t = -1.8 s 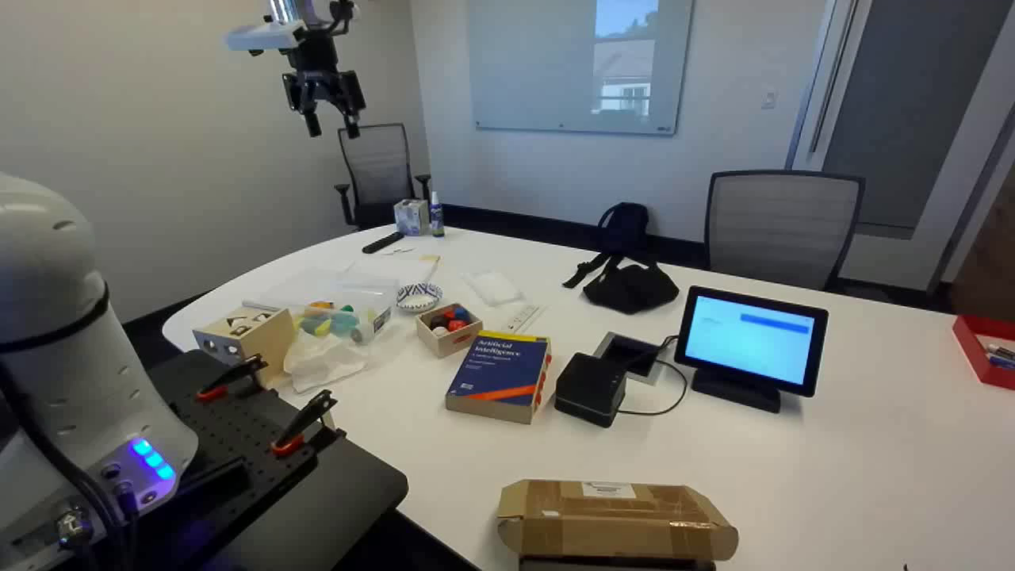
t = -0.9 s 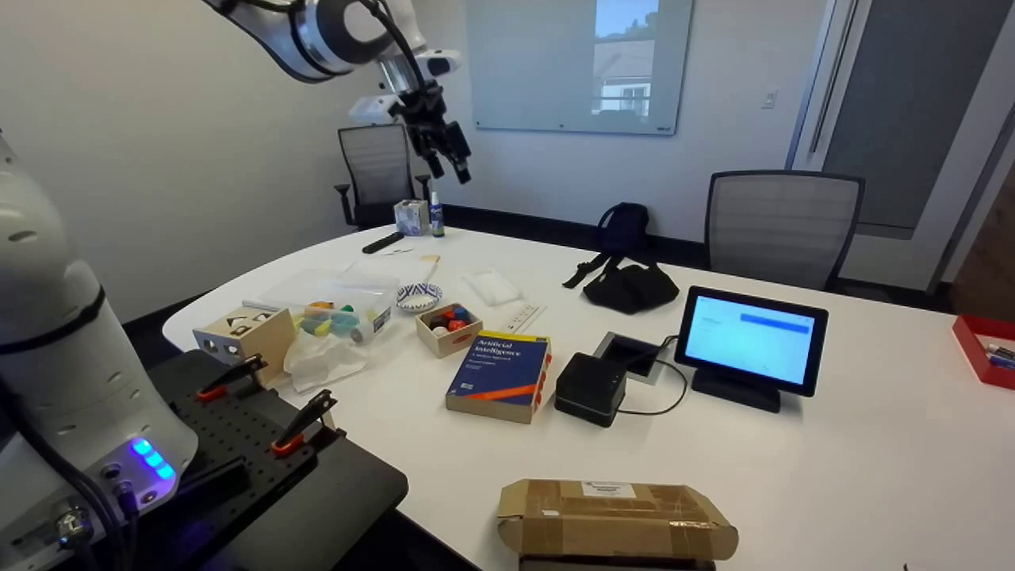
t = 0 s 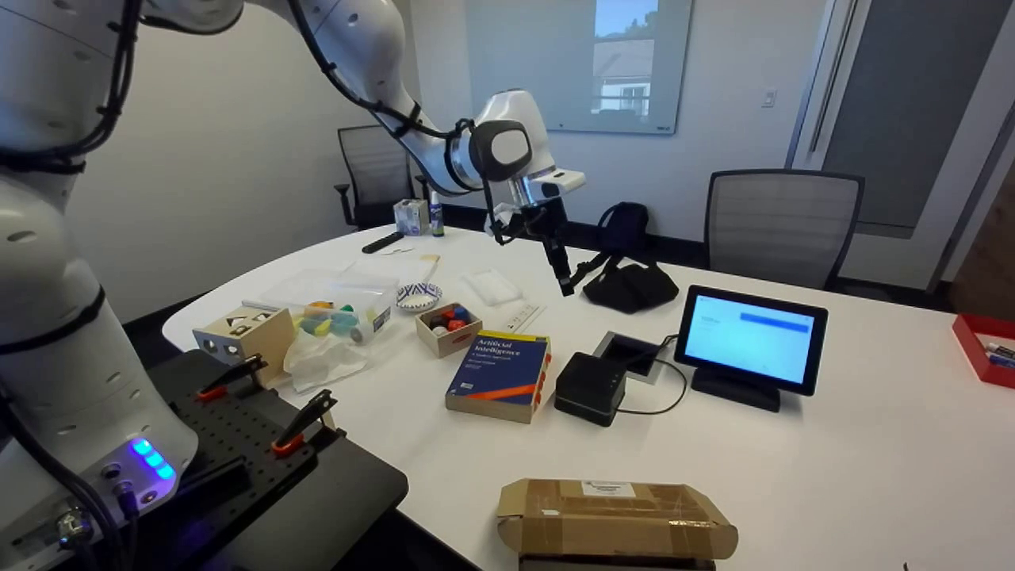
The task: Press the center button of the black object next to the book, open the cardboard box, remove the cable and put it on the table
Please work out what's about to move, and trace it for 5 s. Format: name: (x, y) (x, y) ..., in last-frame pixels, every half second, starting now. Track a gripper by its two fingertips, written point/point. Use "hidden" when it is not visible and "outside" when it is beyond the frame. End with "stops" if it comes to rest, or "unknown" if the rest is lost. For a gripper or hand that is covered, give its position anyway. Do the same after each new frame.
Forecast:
gripper: (569, 293)/(564, 282) (575, 325)/(574, 323) (584, 354)/(584, 354) (599, 369)/(599, 369) (597, 379)/(597, 379) (598, 379)/(598, 379) (597, 376)/(597, 376) (613, 315)/(613, 314) (583, 334)/(583, 334) (544, 388)/(545, 388) (542, 385)/(543, 385)

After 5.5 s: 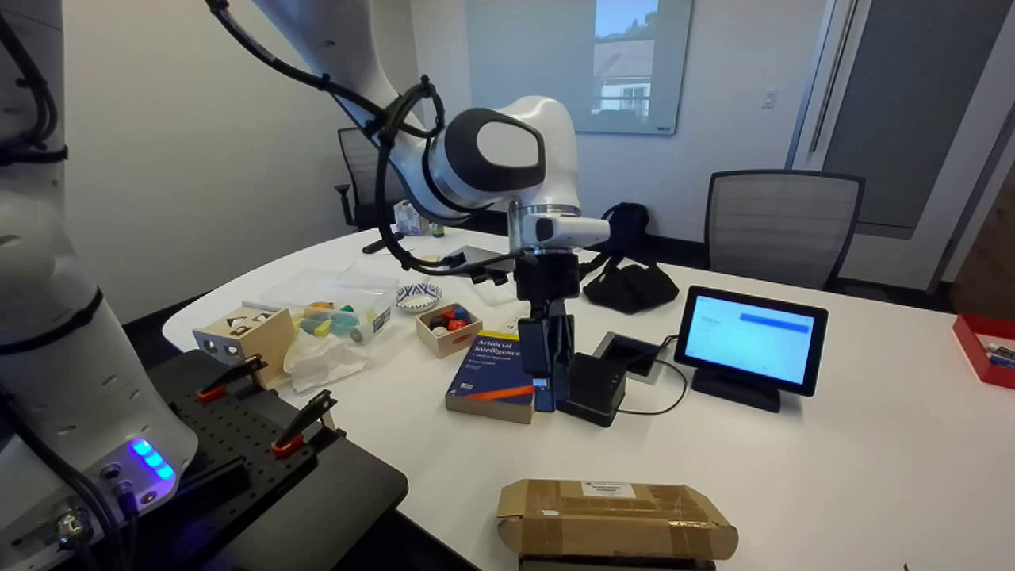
gripper: (550, 408)/(562, 397) (550, 486)/(575, 446) (581, 536)/(605, 480) (579, 526)/(605, 470) (590, 526)/(624, 463) (579, 561)/(612, 492) (559, 569)/(588, 502) (562, 567)/(589, 500) (573, 537)/(600, 475) (575, 547)/(602, 483) (565, 556)/(592, 492)

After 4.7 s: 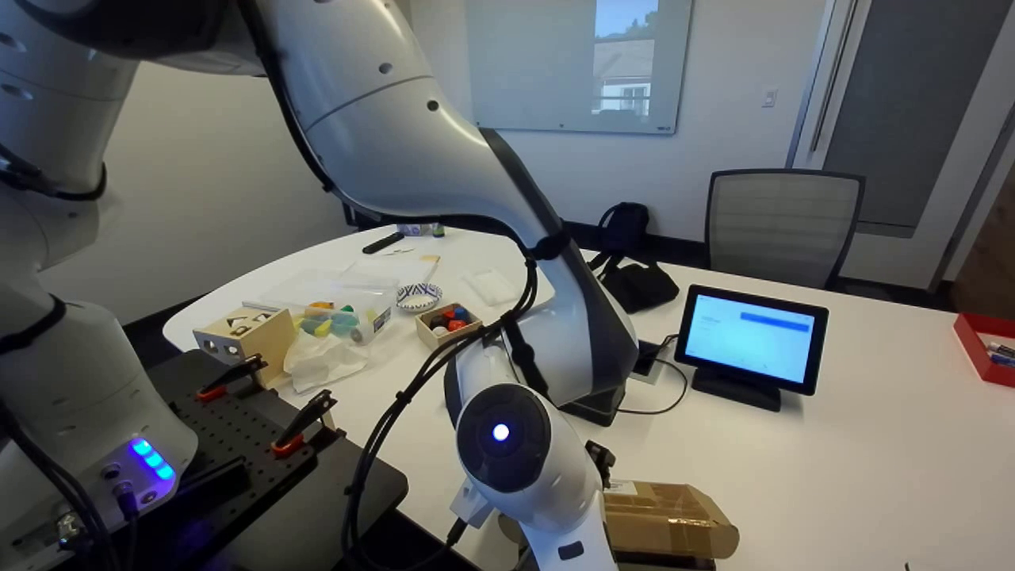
cardboard box: (617, 528) (617, 527) (620, 522) (621, 508) (621, 492) (622, 478) (621, 481) (630, 486) (643, 489) stops
black cable with power adapter: hidden hidden (631, 550) (629, 542) (626, 532) (623, 523) (622, 525) (622, 531) (624, 538) (621, 540) (616, 541)
gripper: (573, 554)/(599, 489) (559, 554)/(586, 492) (562, 534)/(587, 475) (568, 502)/(591, 446) (568, 441)/(588, 390) (546, 428)/(559, 380) (546, 439)/(557, 392) (572, 440)/(583, 393) (648, 483)/(662, 426) (660, 558)/(684, 499) outside/(675, 524)

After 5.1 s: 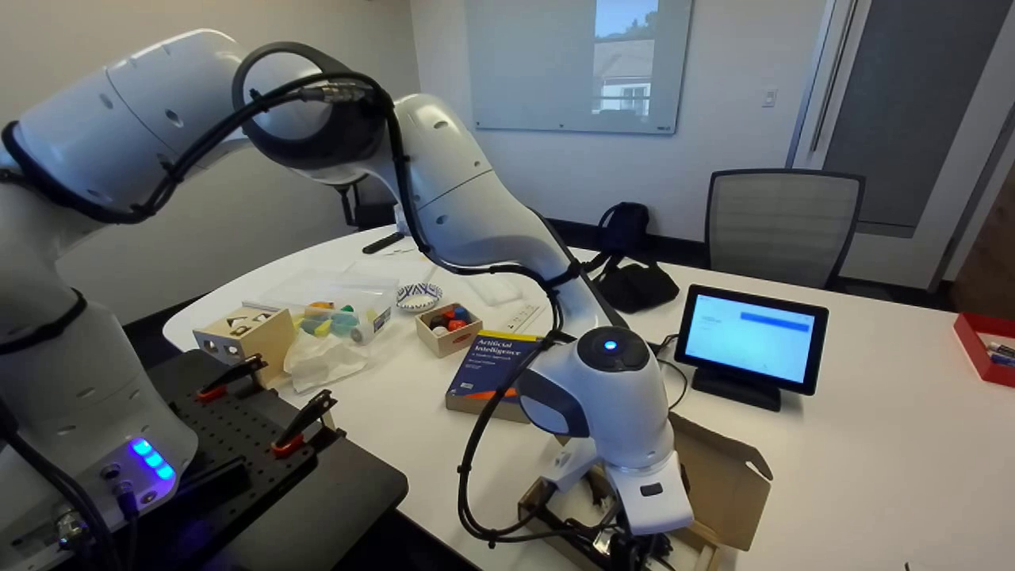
black cable with power adapter: (614, 541) (606, 541) (598, 541) (595, 541) (596, 540) (598, 534) (601, 519) (590, 475) (562, 404) (526, 334) (488, 301)
gripper: outside/(675, 525) outside/(666, 534) outside/(645, 536) outside/(631, 557) (621, 569)/(625, 567) (636, 548)/(638, 546) (649, 480)/(651, 479) (590, 378)/(591, 377) (543, 259)/(545, 257) (518, 161)/(520, 159) (487, 125)/(489, 124)

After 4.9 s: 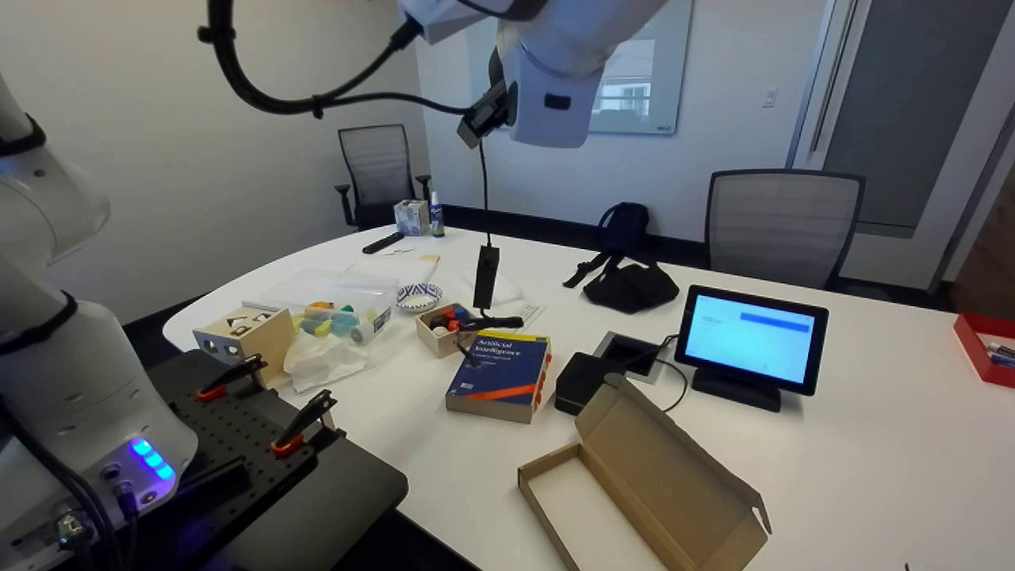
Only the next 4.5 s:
black cable with power adapter: (485, 282) (497, 354) (461, 383) (463, 414) (469, 431) (475, 444) (481, 457) stops
gripper: (493, 125)/(495, 124) (481, 154)/(483, 152) (455, 233)/(457, 232) (453, 288)/(454, 287) (453, 371)/(455, 370) (462, 404)/(464, 403) (486, 399)/(487, 398) (485, 420)/(499, 400) (472, 432)/(502, 384) (459, 433)/(481, 371)

